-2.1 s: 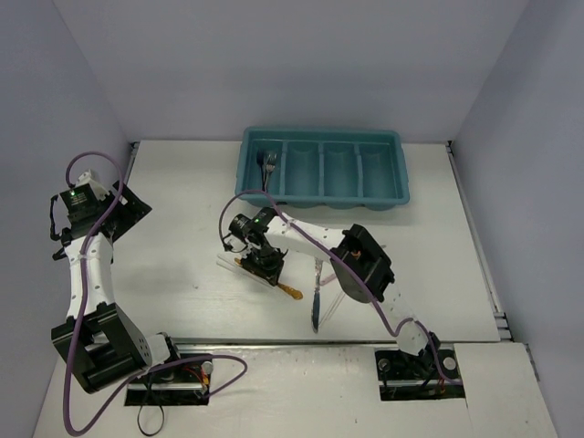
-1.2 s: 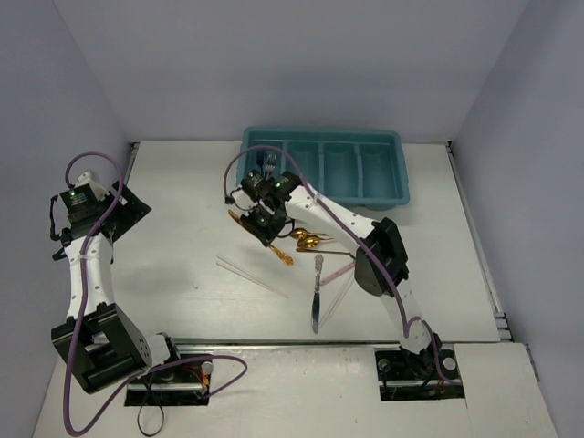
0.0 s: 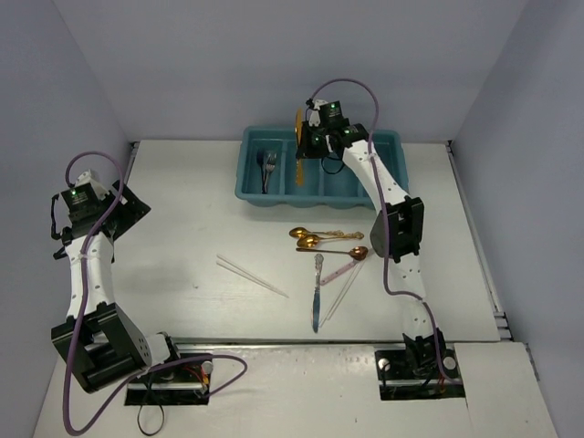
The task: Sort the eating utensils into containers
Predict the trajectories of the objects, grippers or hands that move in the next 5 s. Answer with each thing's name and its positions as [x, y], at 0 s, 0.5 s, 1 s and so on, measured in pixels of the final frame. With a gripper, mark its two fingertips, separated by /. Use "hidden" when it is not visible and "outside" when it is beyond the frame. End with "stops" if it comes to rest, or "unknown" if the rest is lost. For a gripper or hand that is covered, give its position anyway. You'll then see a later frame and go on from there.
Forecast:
gold knife: [299, 147] [300, 167] [303, 172] stops
silver knife: [317, 293] [317, 293] [317, 293] [317, 293] [317, 293] [317, 293] [317, 293] [316, 293] [314, 292] [285, 279] [285, 280]
white chopstick: [251, 279] [251, 279] [251, 279] [251, 279] [251, 279] [251, 279] [251, 279] [251, 279] [251, 279] [224, 268] [224, 268]
robot's left gripper: [126, 226]/[147, 208] [126, 226]/[147, 208] [125, 224]/[147, 206] [136, 211]/[160, 200] [231, 230]/[254, 242] [279, 257]/[302, 269] [292, 264]/[314, 273] [298, 266]/[317, 273] [305, 272]/[317, 275] [284, 264]/[288, 264] [284, 264]/[291, 266]
robot's right gripper: [297, 157]/[300, 157] [292, 171]/[304, 172] [295, 168]/[314, 159] [309, 218]/[307, 191] [353, 214]/[365, 193] [393, 218]/[418, 207] [398, 218]/[424, 210] [395, 222]/[421, 215] stops

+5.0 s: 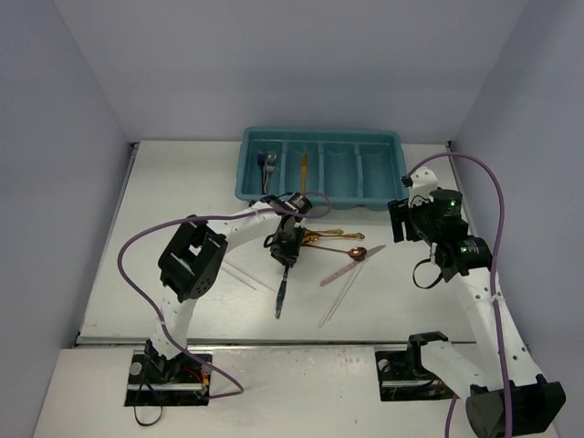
silver knife: [285, 280] [284, 280] [284, 280] [284, 281] [287, 278] [300, 269] [312, 276] [315, 279] [318, 281] [318, 282] [312, 225]
robot's left gripper: [284, 264]/[291, 266] [284, 265]/[290, 267] [280, 272]/[291, 275] [283, 275]/[287, 276] [286, 267]/[290, 268] [299, 253]/[303, 253] [312, 266]/[315, 266] [317, 269]/[320, 269] [320, 272]/[323, 272] [300, 258]/[327, 254] [179, 182]/[206, 164]
robot's right gripper: [394, 222]/[419, 214] [396, 216]/[421, 208] [396, 216]/[421, 208] [396, 216]/[420, 208] [386, 219]/[408, 207] [381, 237]/[397, 212] [341, 277]/[335, 256] [324, 297]/[311, 278] [313, 283]/[311, 282] [313, 285]/[311, 283] [302, 253]/[301, 251]

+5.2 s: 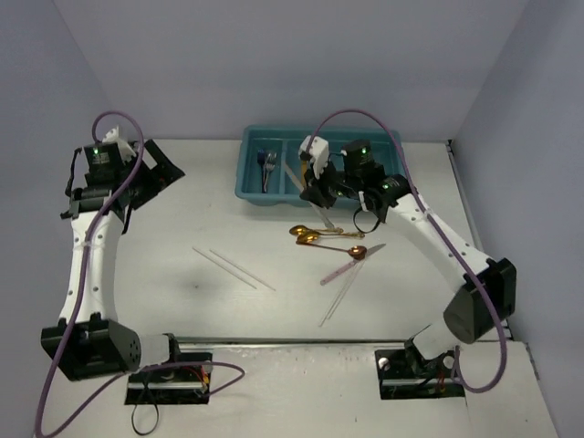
silver knife: [308, 196] [296, 138] [304, 150] [303, 165] [303, 166] [303, 166] [303, 166] [303, 166] [303, 166] hidden [303, 166]
pink-handled knife: [352, 265] [352, 265] [352, 265] [352, 265] [352, 265] [352, 265] [352, 264] [350, 261] [355, 249] [322, 181] [307, 152]
robot's left gripper: [156, 193]/[184, 173] [155, 207]/[184, 187] [151, 206]/[182, 190] [157, 207]/[189, 195] [245, 198]/[268, 213] [321, 260]/[336, 281] [327, 269]/[334, 278] [328, 269]/[330, 272] [333, 259]/[335, 262] [310, 207]/[313, 209] [297, 169]/[301, 170]
robot's right gripper: [300, 199]/[301, 197] [291, 136]/[293, 136] [299, 151]/[300, 151] [286, 162]/[298, 162] [337, 117]/[354, 113] [423, 177]/[440, 182] [425, 176]/[442, 181] [424, 178]/[440, 183] [423, 177]/[438, 182] stops

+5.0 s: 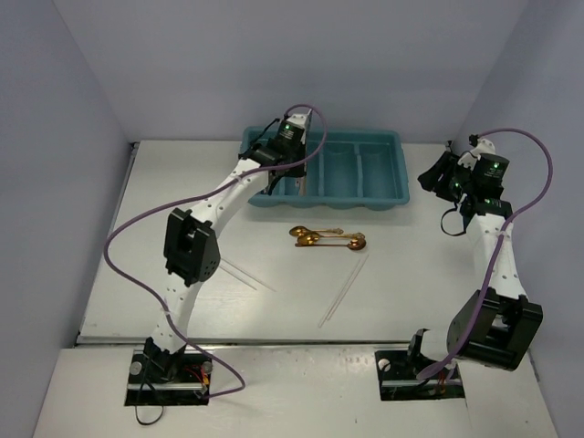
pink-handled knife: [306, 151] [306, 161] [306, 164] [307, 168] stops
copper spoon: [331, 245] [331, 245] [331, 245] [331, 245] [331, 244] [331, 243] [331, 243] [331, 244] [331, 247] [332, 255] [342, 236]
robot's left gripper: [298, 171]/[301, 171] [299, 181]/[302, 181] [297, 168]/[312, 168] [261, 148]/[280, 149] [253, 180]/[272, 182] [251, 179]/[270, 181] [250, 179]/[268, 180] [251, 179]/[269, 180] [248, 178]/[266, 179] [247, 182]/[264, 182] [263, 197]/[278, 197]
robot's right gripper: [421, 177]/[434, 183] [417, 180]/[430, 185] [381, 198]/[394, 193] [335, 237]/[338, 230] [331, 253]/[332, 246] [329, 252]/[330, 249] [327, 257]/[327, 252] [332, 247]/[331, 241] [332, 249]/[331, 245] [333, 264]/[332, 263] [341, 223]/[340, 221]

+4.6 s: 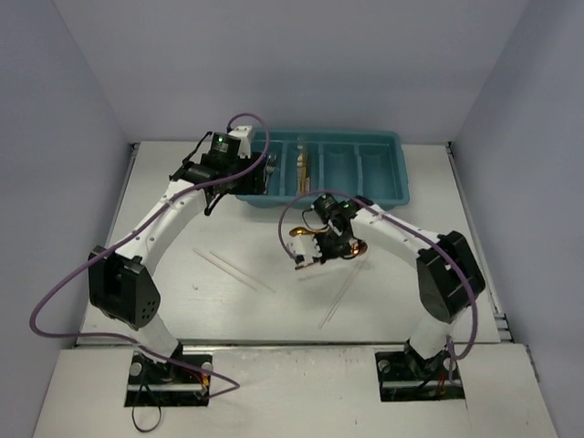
copper spoon: [332, 256] [345, 231] [353, 214] [351, 215] [349, 215] [340, 196] [332, 162] [333, 173] [335, 173] stops
robot's left gripper: [246, 186]/[264, 187] [273, 204]/[286, 204] [301, 212]/[310, 211] [324, 229]/[332, 230] [335, 238]/[337, 238] [328, 215]/[330, 215] [325, 183]/[328, 182] [327, 182]/[330, 182] [330, 178]/[347, 175] [270, 118]/[295, 117] [217, 168]/[239, 170]
robot's right gripper: [333, 257]/[333, 255] [342, 220]/[341, 218] [355, 212]/[354, 210] [349, 214]/[348, 212] [353, 220]/[344, 206] [366, 233]/[350, 204] [364, 223]/[378, 184] [360, 199]/[393, 179] [365, 197]/[401, 179] [357, 221]/[367, 205] [333, 240]/[334, 231]

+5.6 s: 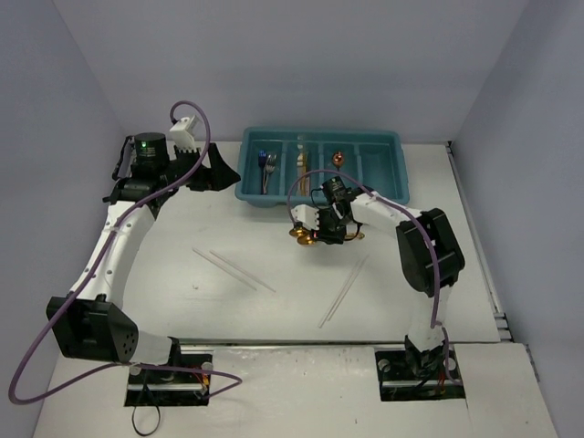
large gold spoon: [329, 237] [326, 243] [334, 194] [345, 142] [340, 163] [339, 174] hidden [339, 176] stops
small gold spoon: [316, 232] [316, 232] hidden [316, 232] [316, 232] [316, 232] [316, 232] [316, 232] [316, 232] [315, 237] [315, 244]
robot's left gripper: [218, 176]/[240, 176] [215, 173]/[236, 173] [214, 173]/[236, 172] [200, 175]/[227, 169] stops
robot's right gripper: [327, 243]/[327, 234] [320, 248]/[319, 246] [304, 204]/[304, 201] [342, 142]/[343, 142] [337, 151]/[340, 151] [330, 164]/[341, 158] [326, 230]/[326, 228] [315, 226]/[316, 224] [309, 235]/[309, 233] [307, 251]/[307, 247] [306, 238]/[306, 229]

